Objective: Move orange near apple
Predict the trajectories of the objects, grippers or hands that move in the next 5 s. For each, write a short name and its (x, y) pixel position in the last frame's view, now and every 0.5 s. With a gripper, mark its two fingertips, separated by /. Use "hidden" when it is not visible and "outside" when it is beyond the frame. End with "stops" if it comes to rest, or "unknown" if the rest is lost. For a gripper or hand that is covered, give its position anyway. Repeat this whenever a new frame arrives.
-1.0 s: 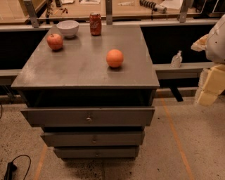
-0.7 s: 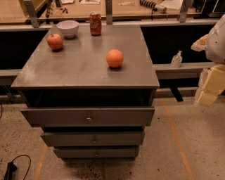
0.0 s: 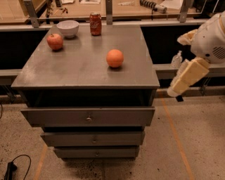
orange: (115, 58) (115, 58) (115, 58) (115, 58) (115, 58) (115, 58) (115, 58) (112, 57) (104, 55) (92, 45) (83, 40)
robot gripper: (171, 93)/(179, 40) (147, 84)/(159, 39) (123, 74)/(140, 38) (120, 73)/(139, 37) (116, 71)/(136, 39) (111, 70)/(131, 42) (108, 70)/(125, 47) (105, 65)/(116, 51) (98, 63)/(108, 48) (87, 53)/(96, 38) (78, 49)/(88, 33)

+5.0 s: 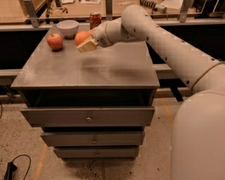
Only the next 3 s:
orange: (83, 40) (80, 40) (77, 39) (73, 39) (70, 42) (68, 43) (67, 44)
robot gripper: (78, 49)/(88, 33) (74, 48)/(84, 34) (70, 46)/(81, 34) (66, 46)/(76, 36) (63, 48)/(74, 38) (60, 51)/(73, 38) (57, 55)/(74, 36)

